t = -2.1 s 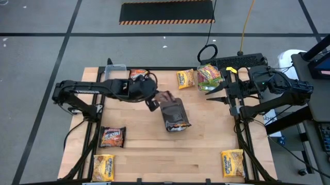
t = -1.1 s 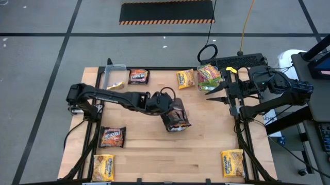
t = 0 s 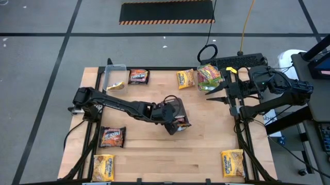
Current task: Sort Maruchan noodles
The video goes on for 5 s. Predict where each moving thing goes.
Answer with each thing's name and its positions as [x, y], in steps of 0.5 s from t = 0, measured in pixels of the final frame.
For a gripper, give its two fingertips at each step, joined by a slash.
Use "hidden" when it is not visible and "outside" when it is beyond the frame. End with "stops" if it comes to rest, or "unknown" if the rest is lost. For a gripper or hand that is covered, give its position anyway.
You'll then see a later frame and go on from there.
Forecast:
robot's left gripper: [176, 120]/[176, 120] [176, 122]/[177, 123] [177, 122]/[177, 123] [179, 122]/[179, 123] [171, 118]/[171, 119] [137, 122]/[137, 122] [132, 128]/[132, 129] [131, 118]/[132, 119] [121, 116]/[122, 117] [119, 113]/[119, 113] [122, 103]/[122, 104]
robot's right gripper: [206, 99]/[205, 95] [206, 99]/[205, 95] [206, 99]/[205, 95] [206, 99]/[205, 95] [206, 99]/[205, 95] [204, 100]/[203, 96] [204, 100]/[203, 95] [204, 100]/[203, 95] [193, 102]/[192, 97] [192, 87]/[192, 83] [189, 85]/[189, 81]

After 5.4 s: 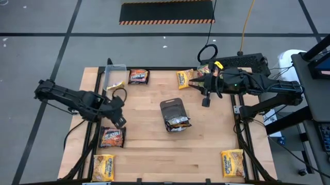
robot's left gripper: [122, 115]/[123, 116] [122, 122]/[122, 123] [121, 124]/[121, 125] [122, 126]/[123, 128] [125, 129]/[126, 131] [123, 129]/[124, 131] [124, 131]/[125, 132] [124, 128]/[126, 130] [127, 126]/[128, 128] [128, 126]/[130, 127] [126, 125]/[127, 127]

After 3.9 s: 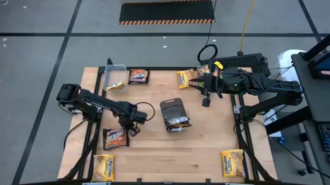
black and orange noodle packet: [116, 139] [116, 139] [116, 139] [116, 139] [116, 139] [116, 139] [115, 140] [116, 139] [114, 140] [118, 139] [126, 136]
robot's left gripper: [126, 127]/[127, 129] [128, 126]/[130, 127] [127, 125]/[128, 127] [124, 128]/[125, 129] [127, 127]/[128, 128] [127, 126]/[128, 128] [125, 126]/[127, 128] [126, 129]/[128, 130] [125, 131]/[127, 132] [125, 132]/[125, 132] [132, 131]/[132, 131]

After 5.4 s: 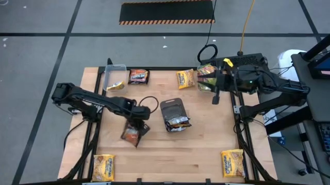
black and orange noodle packet: [132, 134] [144, 123] [155, 113] [166, 105] [173, 110] [180, 114] [183, 117] [182, 118] [180, 117] [182, 116] [183, 115]
robot's left gripper: [142, 128]/[142, 128] [150, 120]/[150, 120] [156, 108]/[156, 108] [165, 95]/[165, 95] [178, 99]/[178, 99] [186, 107]/[186, 107] [185, 113]/[185, 113] [180, 120]/[180, 120] [175, 118]/[175, 118] [182, 115]/[182, 115] [180, 119]/[180, 119]
robot's right gripper: [197, 81]/[198, 77] [207, 81]/[207, 77] [210, 82]/[210, 78] [209, 82]/[210, 78] [210, 79]/[211, 75] [209, 81]/[209, 78] [209, 82]/[209, 78] [209, 83]/[210, 79] [209, 83]/[210, 79] [209, 83]/[210, 79] [204, 97]/[204, 93]

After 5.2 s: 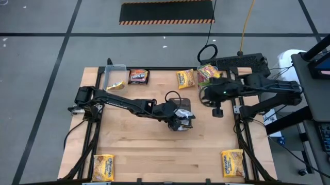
robot's right gripper: [202, 103]/[202, 99] [199, 114]/[199, 111] [195, 121]/[193, 117] [194, 120]/[193, 117] [198, 122]/[197, 119] [196, 122]/[195, 118] [195, 122]/[195, 118] [195, 124]/[195, 120] [195, 122]/[195, 118] [191, 123]/[191, 119] [190, 124]/[190, 120]

